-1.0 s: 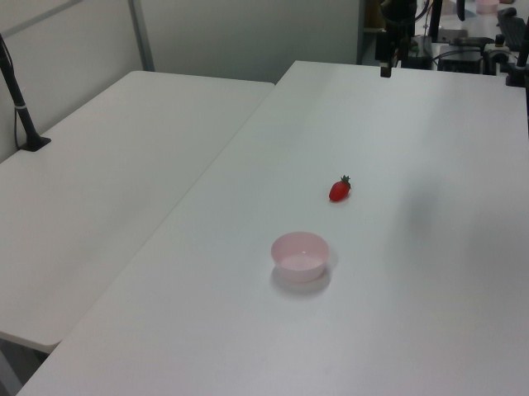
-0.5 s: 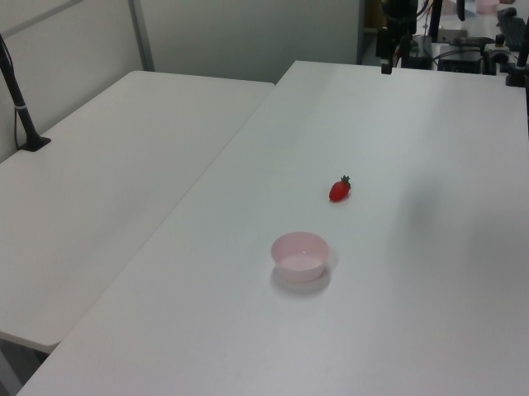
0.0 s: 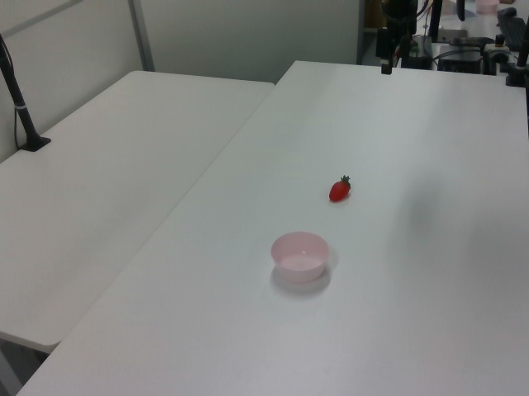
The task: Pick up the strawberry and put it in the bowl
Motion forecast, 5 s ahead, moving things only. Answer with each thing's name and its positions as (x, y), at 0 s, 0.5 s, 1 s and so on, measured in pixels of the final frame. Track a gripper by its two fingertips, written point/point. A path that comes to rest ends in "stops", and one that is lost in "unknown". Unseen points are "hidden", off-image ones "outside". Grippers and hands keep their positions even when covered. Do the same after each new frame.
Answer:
red strawberry: (340, 190) (340, 190) (340, 190) (340, 190) (340, 190) (344, 193) (345, 193) (346, 193) (346, 194) (341, 189) (328, 193)
gripper: (404, 59)/(387, 74) (391, 74)/(375, 89) (372, 106)/(365, 124) (343, 143)/(348, 161) (336, 175)/(346, 194) (338, 189)/(344, 200) (339, 189)/(345, 199) (342, 184)/(349, 199) (345, 188)/(349, 200) (348, 191)/(352, 201) (326, 184)/(328, 195)

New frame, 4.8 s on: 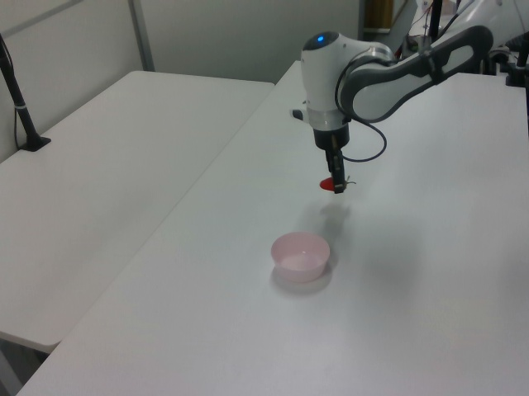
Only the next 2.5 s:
red strawberry: (334, 184) (319, 209) (307, 240) (300, 257) stops
gripper: (336, 182)/(339, 193) (322, 204)/(323, 217) (304, 230)/(303, 245) (299, 222)/(298, 248) (338, 139)/(331, 164) (383, 85)/(370, 103)

